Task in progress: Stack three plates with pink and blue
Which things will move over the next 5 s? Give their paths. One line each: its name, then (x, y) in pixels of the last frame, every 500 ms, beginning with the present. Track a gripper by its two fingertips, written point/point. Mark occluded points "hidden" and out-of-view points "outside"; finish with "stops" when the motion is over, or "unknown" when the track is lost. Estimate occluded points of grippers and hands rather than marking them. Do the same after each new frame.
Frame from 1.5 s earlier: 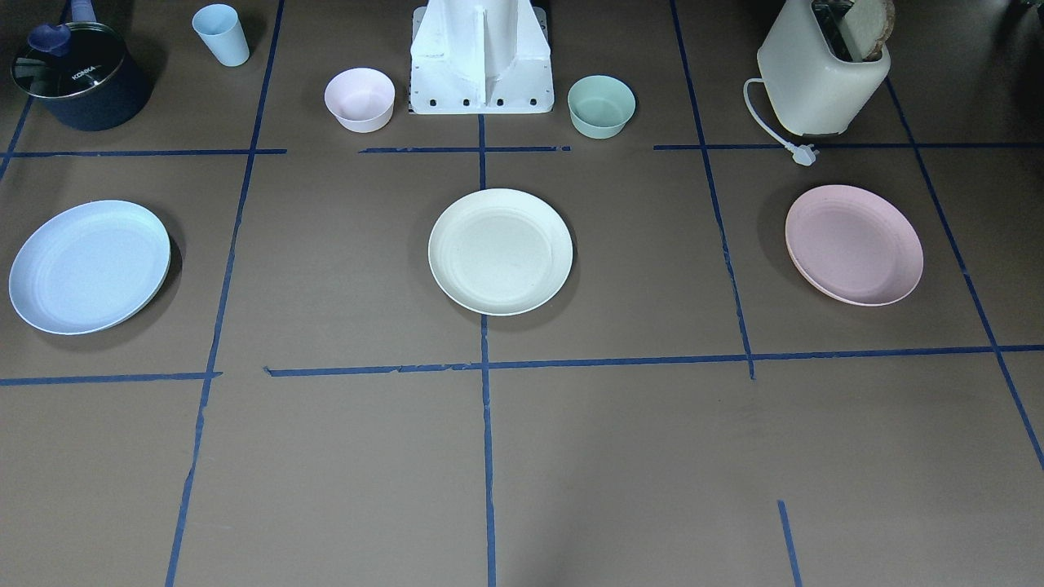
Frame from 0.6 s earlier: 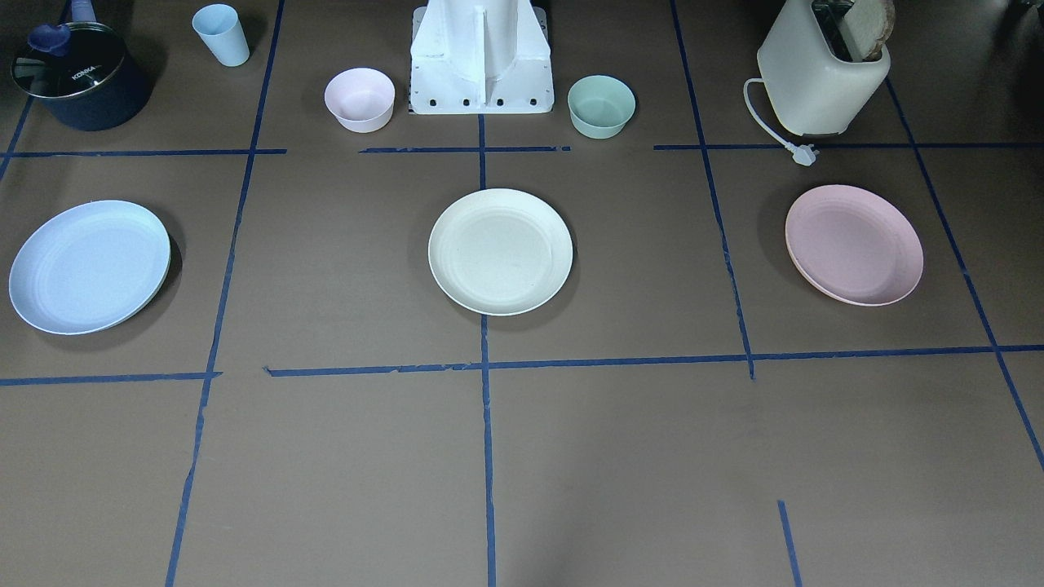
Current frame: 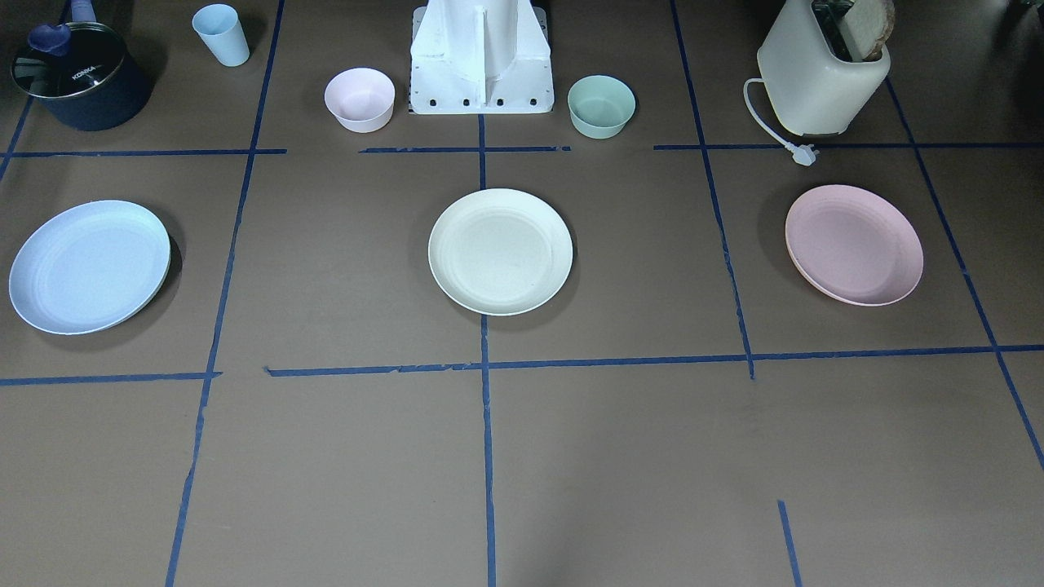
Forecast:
pink plate: (853, 245) (853, 245) (853, 245) (852, 245) (851, 246) (850, 246) (834, 251) (810, 257) (765, 263) (630, 265) (582, 259)
robot's left gripper: outside outside (1007, 232)/(959, 234) (953, 245)/(907, 248) (935, 243)/(891, 246) (917, 244)/(896, 245) (920, 229)/(917, 229) (938, 227)/(937, 227) (818, 236)/(816, 237) (642, 226)/(640, 227) (561, 199)/(559, 200)

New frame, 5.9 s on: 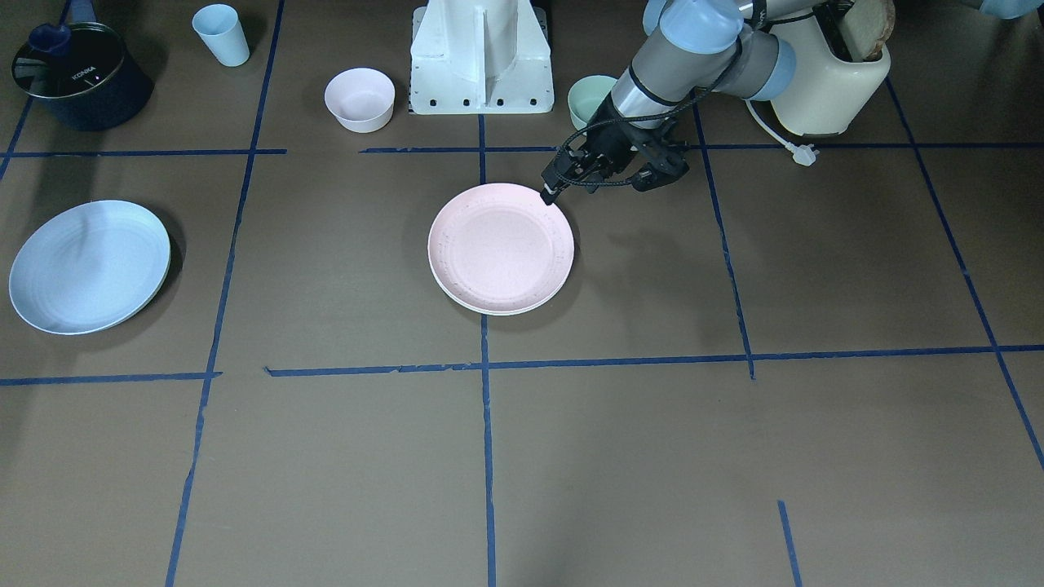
light blue plate: (90, 267) (90, 267) (90, 267) (90, 267) (92, 266) (95, 264) (99, 261) (138, 270) (246, 274) (370, 276) (433, 253)
robot's left gripper: (590, 188)/(549, 199) (600, 172)/(558, 185) (617, 180)/(573, 190) (621, 182)/(576, 192) (620, 182)/(576, 192) (621, 181)/(576, 191) (628, 185)/(584, 196) (679, 200)/(626, 208) (781, 221)/(721, 221) (896, 234)/(834, 229) (960, 247)/(897, 241)
robot's right gripper: (4, 257)/outside (45, 263)/outside (57, 267)/(4, 269) (55, 263)/(10, 266) (41, 264)/(22, 265) (34, 264)/(28, 265) (28, 260)/(25, 261) (65, 263)/(62, 263) (143, 277)/(141, 277) (299, 269)/(296, 270) (402, 240)/(399, 240)

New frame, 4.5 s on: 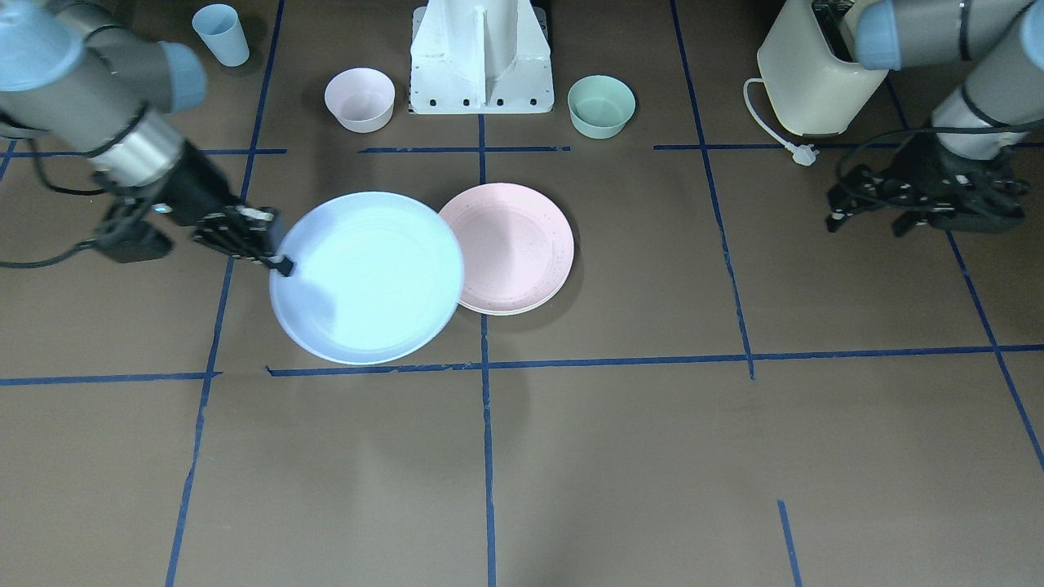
light blue plate: (365, 277) (429, 255) (490, 233) (496, 240) stops
robot's left gripper: (888, 233)/(827, 228) (958, 246)/(895, 240) (984, 245)/(920, 239) (1023, 243)/(959, 234) outside/(983, 231) outside/(1014, 223) outside outside stops
robot's right gripper: (287, 271)/(284, 271) (398, 242)/(395, 242) (420, 227)/(417, 228) (430, 220)/(427, 221) (440, 217)/(418, 220) (399, 220)/(342, 223) (241, 238)/(172, 246) (29, 251)/outside outside outside outside

